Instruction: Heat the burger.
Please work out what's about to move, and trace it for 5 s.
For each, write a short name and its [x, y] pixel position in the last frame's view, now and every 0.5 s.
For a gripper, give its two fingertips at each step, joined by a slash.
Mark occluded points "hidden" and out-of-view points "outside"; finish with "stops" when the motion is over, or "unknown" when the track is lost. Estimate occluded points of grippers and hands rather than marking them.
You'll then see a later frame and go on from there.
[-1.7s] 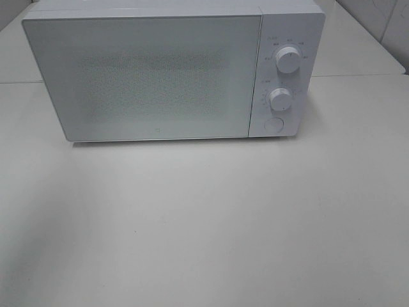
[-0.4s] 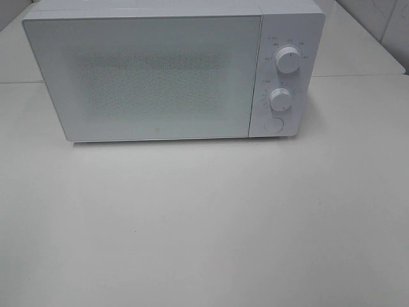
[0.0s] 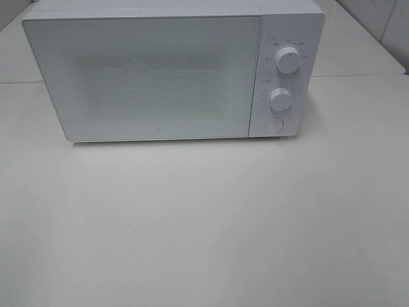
black robot gripper: outside outside outside outside outside [356, 69]/[379, 60] [330, 80]/[351, 76] [285, 96]/[303, 94] [272, 101]/[289, 101] [269, 103]/[291, 103] [264, 104]/[295, 99]

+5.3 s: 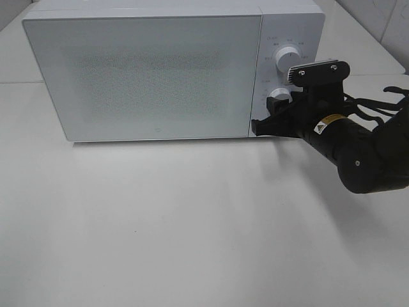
black robot gripper: [270, 100]/[291, 100] [271, 96]/[290, 103] [276, 92]/[286, 108] [279, 89]/[282, 112] [279, 86]/[281, 113] [276, 73]/[280, 110] [267, 54]/[279, 89] [276, 89]/[289, 120] [291, 120]/[306, 144] [347, 141]/[367, 136] [374, 187]/[393, 169]

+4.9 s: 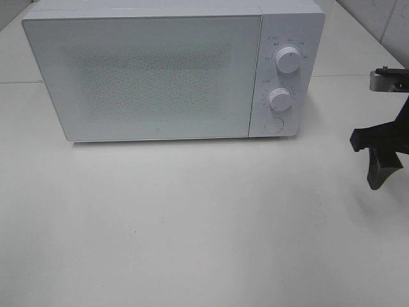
black robot gripper: [374, 187]/[393, 169] outside outside outside outside outside outside outside outside [377, 78]/[394, 63] [347, 94]/[359, 88]

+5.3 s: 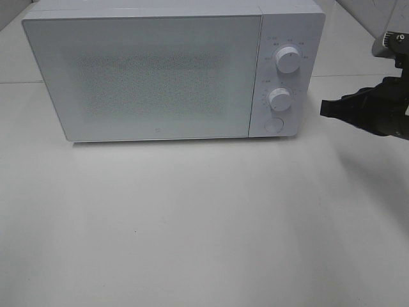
white microwave door: [150, 78] [150, 78] [150, 78] [150, 78] [150, 78] [150, 78] [150, 78] [150, 78] [150, 78] [136, 106] [93, 141]
black robot gripper: [325, 106]/[332, 106] [294, 112]/[297, 115] [287, 119]/[289, 122] [279, 126]/[281, 129] [281, 124]/[282, 127] [275, 118]/[276, 122] [272, 122]/[273, 125] [268, 124]/[270, 127] stops

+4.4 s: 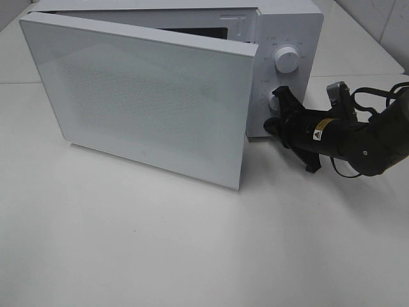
white microwave door: [144, 98] [102, 134] [80, 147] [68, 153] stops
black robot gripper: [265, 124]/[266, 127] [265, 124]/[266, 127] [274, 121]/[275, 124] [284, 119]/[286, 122] [286, 118]/[288, 121] [289, 115]/[292, 118] [307, 113]/[309, 116] [336, 118]/[339, 121] [303, 153]/[307, 159] [262, 151]/[266, 156] [219, 139]/[223, 143]

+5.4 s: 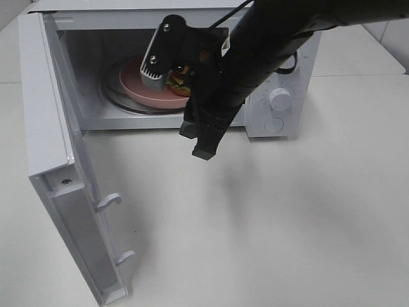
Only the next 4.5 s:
black robot gripper: [184, 130]/[189, 133] [166, 118]/[171, 120] [155, 118]/[160, 122] [157, 119]/[162, 122] [166, 108]/[170, 115] [164, 105]/[168, 113] [160, 103]/[164, 112] [156, 101]/[160, 111] [154, 101]/[158, 113] [154, 103]/[157, 117]

